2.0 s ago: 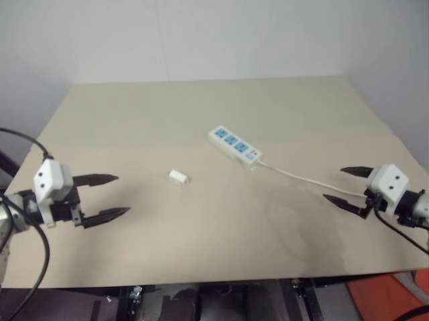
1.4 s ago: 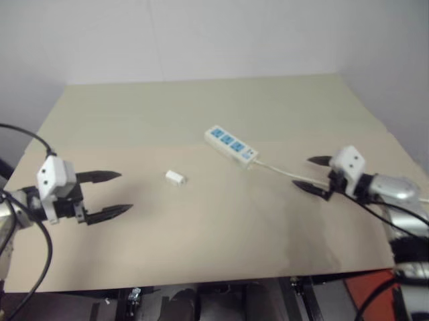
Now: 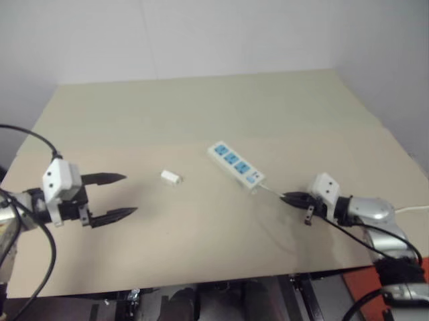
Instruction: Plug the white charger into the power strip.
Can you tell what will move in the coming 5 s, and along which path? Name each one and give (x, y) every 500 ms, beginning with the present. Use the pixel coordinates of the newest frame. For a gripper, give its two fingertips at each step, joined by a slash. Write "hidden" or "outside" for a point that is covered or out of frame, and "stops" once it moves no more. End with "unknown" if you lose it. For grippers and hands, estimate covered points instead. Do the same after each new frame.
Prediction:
white power strip with blue sockets: (236, 166) (235, 168) (234, 168) (234, 168) (231, 168) (242, 181) (239, 202) (216, 217) (202, 226) stops
left gripper: (127, 177)/(138, 208) (134, 173)/(143, 204) (136, 175)/(146, 206) (137, 178)/(147, 209) (138, 178)/(149, 209) (139, 178)/(149, 209) (150, 172)/(153, 200) (169, 163)/(159, 188) (183, 160)/(165, 183) (182, 167)/(164, 188) (181, 173)/(162, 192)
right gripper: (282, 194)/(280, 198) (278, 186)/(264, 199) (265, 171)/(246, 185) (258, 173)/(239, 187) (254, 173)/(235, 186) (266, 182)/(250, 200) (264, 196)/(254, 219) (240, 204)/(237, 230) (226, 209)/(226, 237) stops

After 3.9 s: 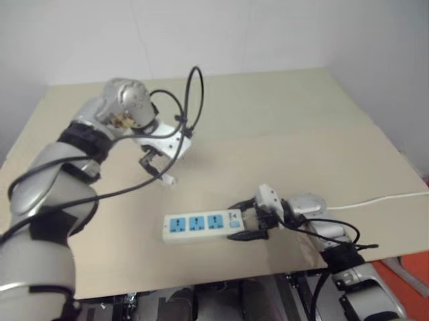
white charger: (166, 179) (166, 180) (166, 180) (166, 181) (167, 181) (173, 178) (194, 160) (201, 181) (212, 202) (215, 213) (215, 216)
left gripper: (184, 159)/(165, 182) (183, 165)/(164, 187) (181, 171)/(163, 191) (180, 174)/(163, 193) (177, 176)/(166, 192) (181, 176)/(173, 188) (205, 155)/(201, 166) (208, 166)/(210, 178) (219, 185)/(222, 198) (224, 198)/(225, 211) (225, 202)/(226, 214)

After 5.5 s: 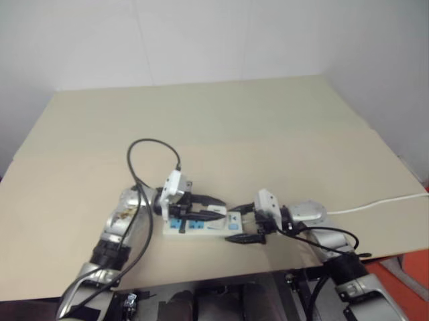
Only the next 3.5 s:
white charger: (216, 217) (214, 219) (214, 221) (214, 222) (214, 223) (215, 226) stops
left gripper: (226, 204)/(227, 216) (223, 207)/(224, 220) (223, 209)/(223, 221) (219, 208)/(219, 233) (195, 195)/(196, 226) (166, 186)/(169, 219) (146, 189)/(149, 222) (133, 191)/(136, 225)
right gripper: (227, 211)/(225, 239) (227, 211)/(225, 239) (226, 212)/(224, 239) (225, 212)/(224, 240) (226, 212)/(224, 242) (240, 212)/(239, 245) (276, 212)/(276, 245) (295, 211)/(295, 245)

